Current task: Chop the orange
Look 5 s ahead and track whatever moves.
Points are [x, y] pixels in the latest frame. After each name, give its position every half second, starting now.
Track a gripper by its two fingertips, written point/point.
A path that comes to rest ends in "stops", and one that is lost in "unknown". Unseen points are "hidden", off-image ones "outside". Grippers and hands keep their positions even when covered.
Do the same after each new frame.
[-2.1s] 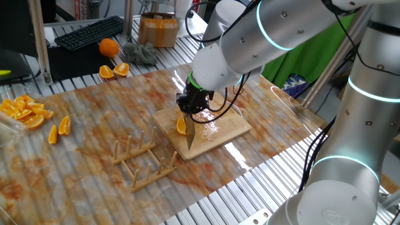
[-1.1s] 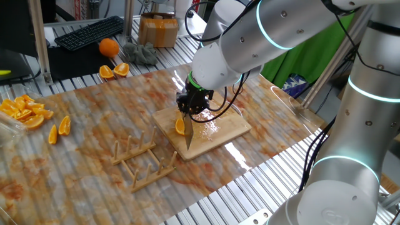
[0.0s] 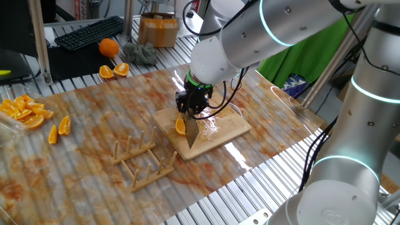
cleaver knife: [189, 123] [189, 123] [189, 123] [189, 123] [187, 125] [186, 129] stops
gripper: [182, 116]/[187, 117] [184, 117]/[185, 117] [184, 116]/[185, 116] [184, 117]/[185, 117] [183, 121]/[183, 121] [182, 122]/[182, 122] stops

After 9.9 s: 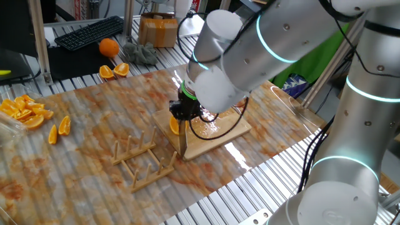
cleaver knife: [182, 130] [180, 126] [182, 130] [183, 131] [182, 131] [182, 130] [183, 133] [182, 127] [181, 122] [180, 117] [179, 111]
orange wedge: [174, 125] [173, 122] [174, 125] [175, 125] [174, 124] [174, 123] [174, 124] [172, 120] [171, 116] [169, 111] [167, 107]
wooden cutting board: [202, 124] [202, 124] [202, 124] [202, 124] [202, 124] [202, 124] [202, 124] [200, 121] [198, 117] [195, 113] [193, 109]
gripper: [179, 122]/[179, 122] [177, 118]/[178, 118] [180, 122]/[180, 122] [179, 123]/[180, 123] [179, 121]/[179, 121] [180, 124]/[180, 124] [180, 124]/[180, 124] [179, 123]/[180, 123] [178, 122]/[179, 122] [174, 116]/[175, 116] [171, 108]/[171, 108]

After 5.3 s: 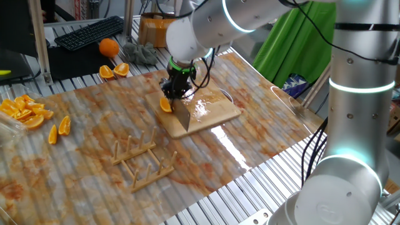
cleaver knife: [178, 108] [180, 107] [182, 106] [184, 105] [187, 104] [189, 104] [191, 103] [192, 103] [188, 108] [185, 112] [185, 111]
orange wedge: [166, 104] [166, 102] [167, 100] [168, 97] [168, 95] [169, 92] [169, 90] stops
wooden cutting board: [192, 107] [193, 105] [194, 104] [195, 102] [196, 101] [196, 100] stops
gripper: [170, 103]/[170, 103] [170, 96]/[171, 96] [172, 92]/[172, 92] [174, 89]/[174, 89] [175, 88]/[175, 88] [176, 88]/[176, 88] [183, 93]/[183, 93] [186, 101]/[186, 101] [182, 105]/[183, 105] stops

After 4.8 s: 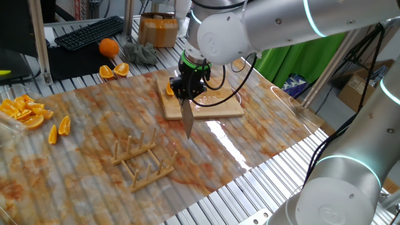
cleaver knife: [186, 111] [185, 112] [184, 112] [185, 111] [187, 111] [186, 111] [173, 116] [163, 122] [159, 128] [156, 133] [156, 139]
gripper: [181, 103]/[181, 103] [179, 104]/[180, 104] [178, 104]/[179, 104] [178, 104]/[178, 104] [178, 104]/[178, 104] [177, 104]/[177, 104] [161, 109]/[161, 109] [153, 114]/[153, 113] [146, 119]/[146, 119] [144, 124]/[144, 124] [143, 131]/[143, 131]

